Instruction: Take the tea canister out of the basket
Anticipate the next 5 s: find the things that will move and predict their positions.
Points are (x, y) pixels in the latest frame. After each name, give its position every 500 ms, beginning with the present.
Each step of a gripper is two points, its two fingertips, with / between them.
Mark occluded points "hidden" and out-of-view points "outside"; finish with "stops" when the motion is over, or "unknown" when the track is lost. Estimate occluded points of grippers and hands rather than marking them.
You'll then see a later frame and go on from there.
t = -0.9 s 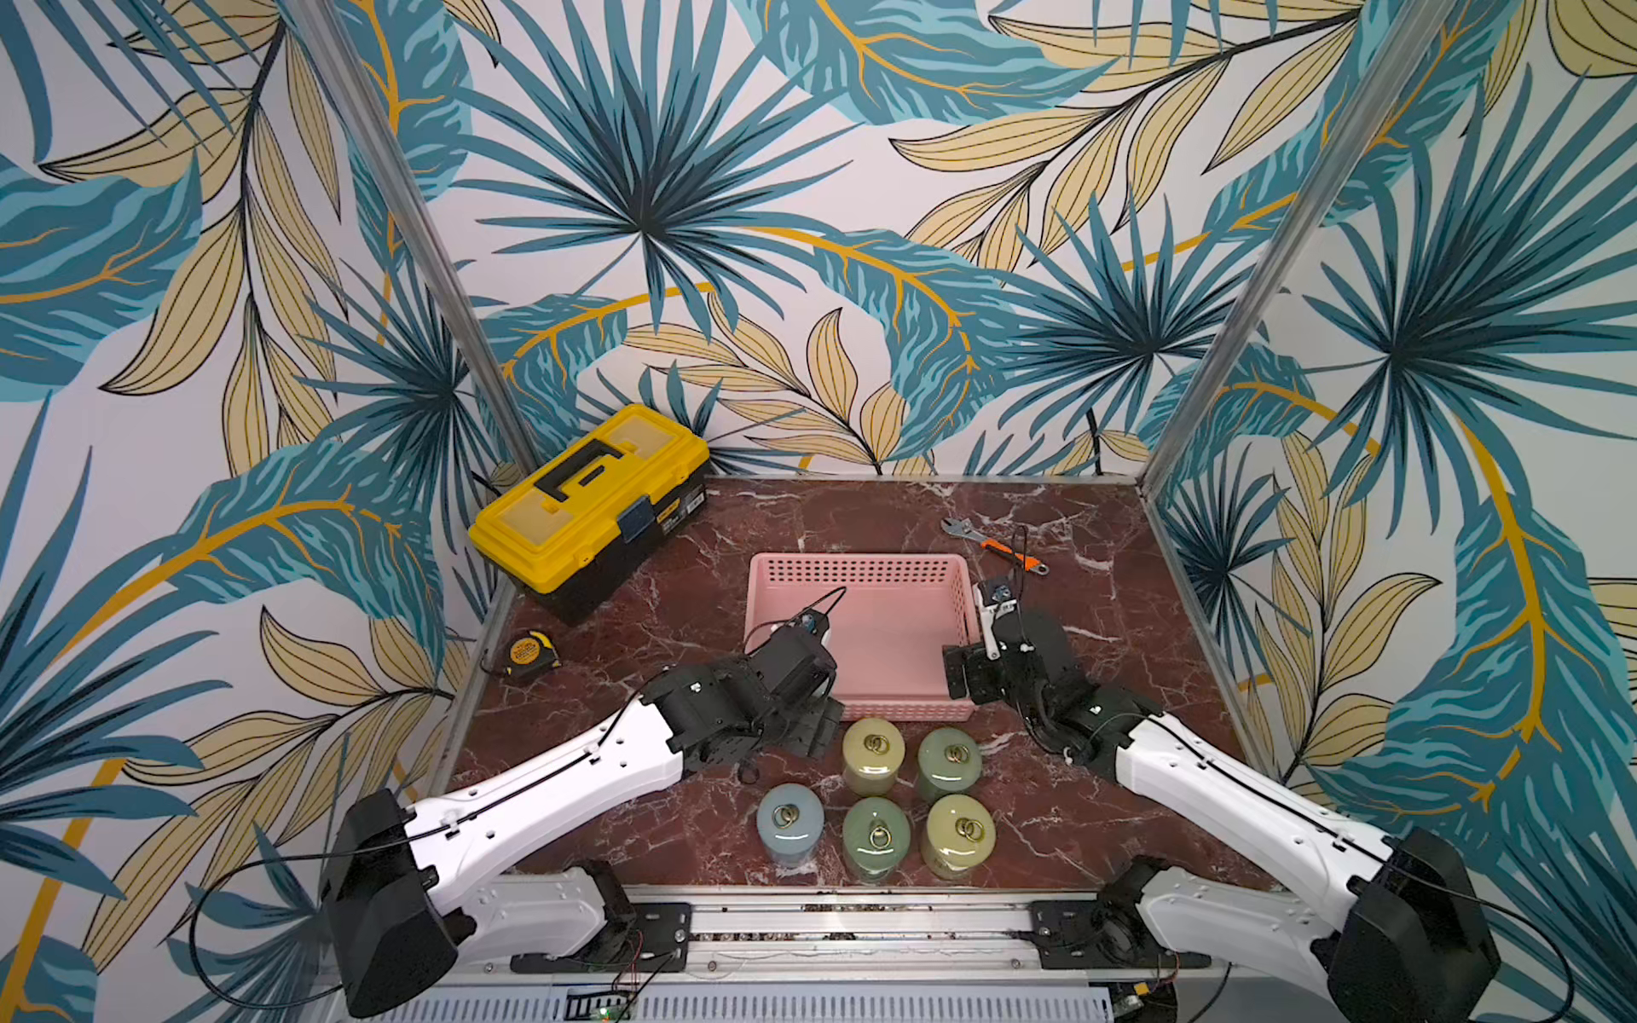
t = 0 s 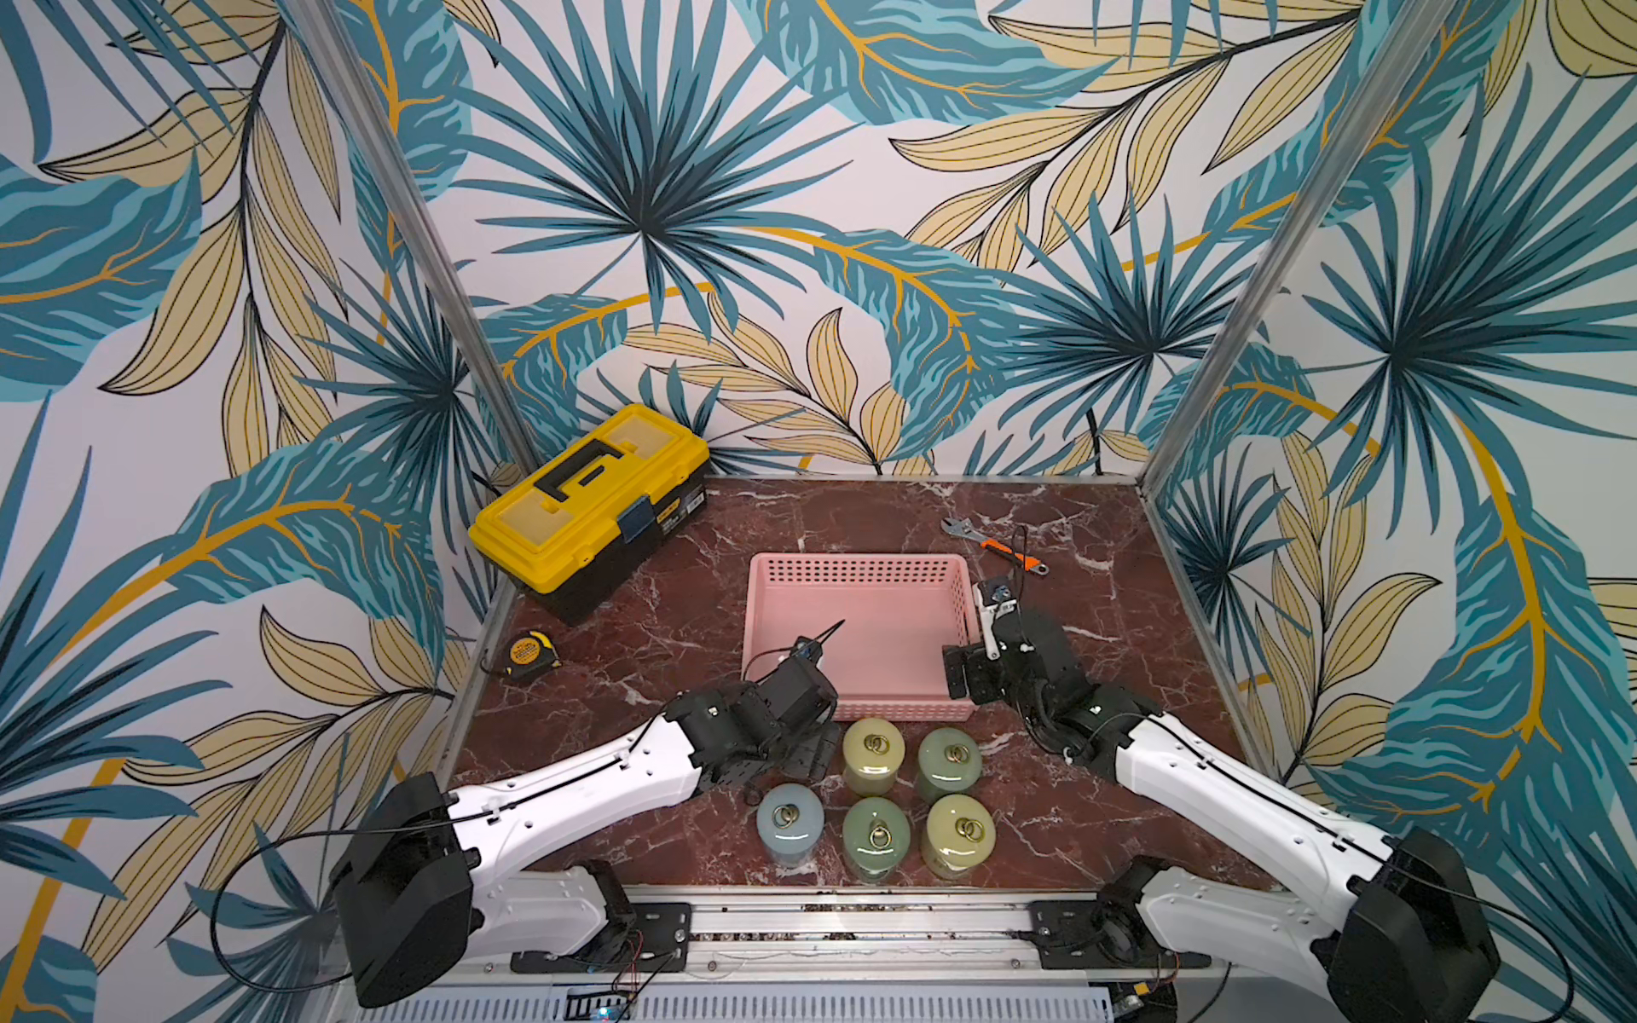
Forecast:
left gripper: (765, 752)/(818, 775) (767, 756)/(822, 779) (767, 757)/(825, 782) (768, 757)/(827, 783) (769, 757)/(828, 783) (768, 756)/(829, 780) (744, 733)/(821, 757) (686, 679)/(786, 703) (628, 650)/(726, 659) (595, 652)/(688, 652) (577, 650)/(671, 650)
right gripper: (952, 685)/(1028, 670) (952, 685)/(1028, 670) (952, 685)/(1028, 670) (952, 685)/(1028, 670) (952, 685)/(1028, 670) (952, 685)/(1028, 670) (955, 685)/(1033, 670) (972, 678)/(1055, 669) (1009, 662)/(1096, 666) (1036, 654)/(1123, 667) (1043, 645)/(1130, 665)

